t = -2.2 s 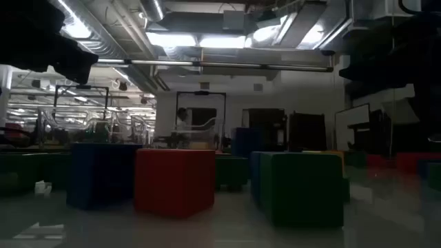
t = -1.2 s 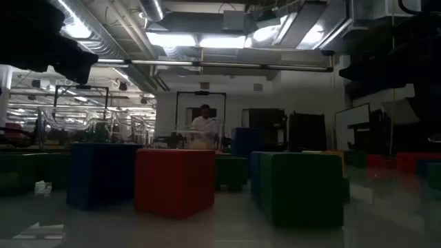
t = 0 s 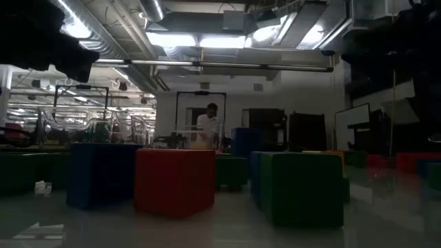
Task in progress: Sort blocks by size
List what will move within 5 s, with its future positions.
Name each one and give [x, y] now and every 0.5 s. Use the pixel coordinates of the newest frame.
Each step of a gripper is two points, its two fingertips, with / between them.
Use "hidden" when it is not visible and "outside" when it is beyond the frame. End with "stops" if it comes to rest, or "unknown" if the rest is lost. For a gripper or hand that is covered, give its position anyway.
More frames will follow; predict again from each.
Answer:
yellow block: [325, 163] [325, 163] [325, 163] [325, 163] [325, 163] [325, 163] [329, 163] [336, 163] stops
robot's left gripper: [97, 57]/[79, 45] [100, 56]/[83, 44] [105, 60]/[91, 48] [105, 61]/[91, 49] [105, 61]/[91, 50] [105, 61]/[91, 50] [105, 61]/[91, 50] [105, 61]/[91, 50] [105, 62]/[92, 49] [106, 60]/[94, 47] [109, 60]/[96, 47]
robot's right gripper: [354, 35]/[342, 53] [344, 26]/[333, 44] [311, 55]/[301, 70] [294, 121]/[284, 129] [294, 141]/[282, 143] [295, 145]/[283, 144] [295, 167]/[285, 163] [255, 127]/[250, 126] [205, 65]/[207, 63] [206, 104]/[209, 101] [206, 106]/[212, 101]

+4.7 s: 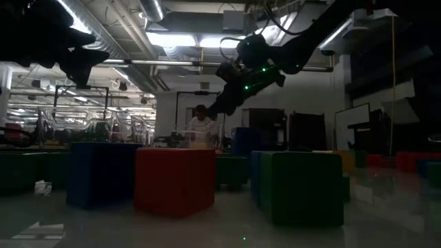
green studded brick: hidden hidden hidden hidden hidden hidden [77, 82] [94, 72] [91, 81] [98, 125] [100, 135]
robot's left gripper: [108, 57]/[95, 43] [102, 50]/[86, 32] [27, 89]/outside outside outside [1, 166]/outside [74, 106]/[68, 96] [106, 75]/[110, 73] [92, 87]/[100, 87] [89, 96]/[101, 97] [114, 91]/[123, 87]
robot's right gripper: [208, 107]/[212, 103] [204, 103]/[211, 100] [183, 74]/[189, 73] [169, 51]/[173, 53] [156, 29]/[159, 34] [183, 32]/[175, 39] [219, 59]/[205, 68] [220, 93]/[204, 97] [226, 118]/[214, 114] [243, 124]/[229, 120] [248, 137]/[239, 136]

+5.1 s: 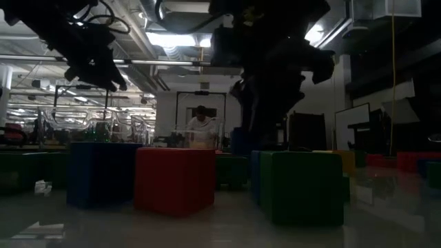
blue cube: [247, 143] [216, 108] [201, 90] [206, 111] hidden hidden hidden hidden hidden hidden hidden
robot's left gripper: [117, 90]/[125, 85] [115, 82]/[112, 69] [103, 62]/[93, 41] [92, 9]/outside outside outside outside outside outside outside outside
robot's right gripper: [249, 142]/[242, 142] [214, 104]/[212, 104] [202, 93]/[203, 91] [204, 110]/[206, 109] [200, 109]/[205, 106] [184, 93]/[190, 91] [168, 71]/[172, 71] [165, 56]/[164, 57] [169, 47]/[165, 51] [192, 58]/[188, 65] [196, 40]/[189, 54]

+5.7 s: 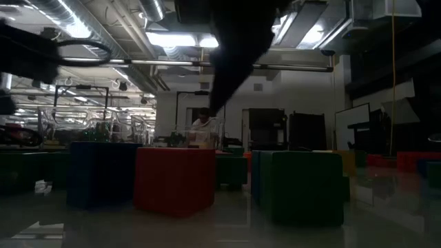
flat dark plank block: hidden hidden hidden [92, 72] [84, 83] [86, 104] [93, 132] stops
long dark block: hidden hidden hidden hidden hidden hidden hidden hidden [198, 152] [153, 92] [139, 79]
robot's left gripper: outside [77, 89]/[77, 84] [109, 53]/[113, 51] [100, 67]/[106, 68] [90, 76]/[97, 77] [87, 83]/[99, 85] [95, 95]/[106, 96] [98, 94]/[108, 95] [103, 96]/[112, 93] [107, 84]/[112, 78] [119, 65]/[117, 55]
robot's right gripper: [217, 99]/[215, 107] [230, 138]/[228, 138] [216, 134]/[217, 134] [214, 133]/[215, 133] [214, 133]/[215, 134] [214, 133]/[215, 133] [215, 141]/[219, 140] [222, 163]/[225, 159] [213, 149]/[215, 149] [165, 92]/[167, 93] [151, 81]/[153, 82]

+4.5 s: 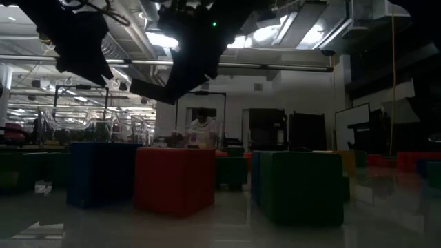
long dark block: [153, 92] [139, 79] [130, 65] [125, 58] [121, 50] [127, 56] [109, 83] [102, 132] stops
red-orange notched block: [211, 160] [211, 160] [211, 160] [211, 160] [211, 160] [211, 160] [211, 160] [211, 160] [211, 160] [211, 160] [191, 149]
robot's left gripper: [107, 84]/[112, 78] [119, 65]/[117, 55] [115, 59]/[108, 47] [120, 55]/[114, 43] [120, 56]/[119, 54] [123, 61]/[123, 60] [102, 82]/[105, 82] [97, 89]/[104, 89] [99, 93]/[105, 93] [99, 94]/[105, 93] [104, 93]/[110, 91]
robot's right gripper: [165, 92]/[167, 93] [151, 81]/[153, 82] [140, 68]/[143, 70] [129, 51]/[131, 53] [129, 51]/[132, 54] [144, 62]/[153, 67] [232, 92]/[236, 95] [240, 111]/[233, 114] [224, 127]/[211, 121] [221, 153]/[205, 145] [210, 164]/[201, 158]

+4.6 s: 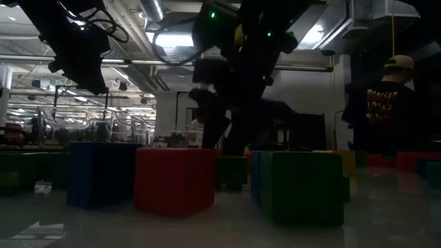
red-orange notched block: [211, 160] [186, 146] [163, 116] [148, 81] [144, 78] [143, 80] [142, 83] [128, 100] [109, 124] hidden hidden
robot's left gripper: [99, 94]/[105, 93] [113, 89]/[118, 86] [132, 68]/[135, 59] [131, 71]/[134, 61] [139, 83]/[142, 75] [143, 84]/[145, 79] [143, 82]/[145, 78] [124, 88]/[128, 86] [96, 99]/[106, 99] [101, 102]/[110, 100] [101, 101]/[110, 99]
robot's right gripper: [221, 161]/[205, 152] [206, 161]/[200, 157] [170, 108]/[169, 103] [153, 76]/[155, 72] [154, 77]/[156, 73] [153, 78]/[157, 72] [156, 77]/[165, 66] [175, 90]/[183, 81] [212, 125]/[219, 121] [212, 130]/[220, 130] [215, 159]/[223, 156]

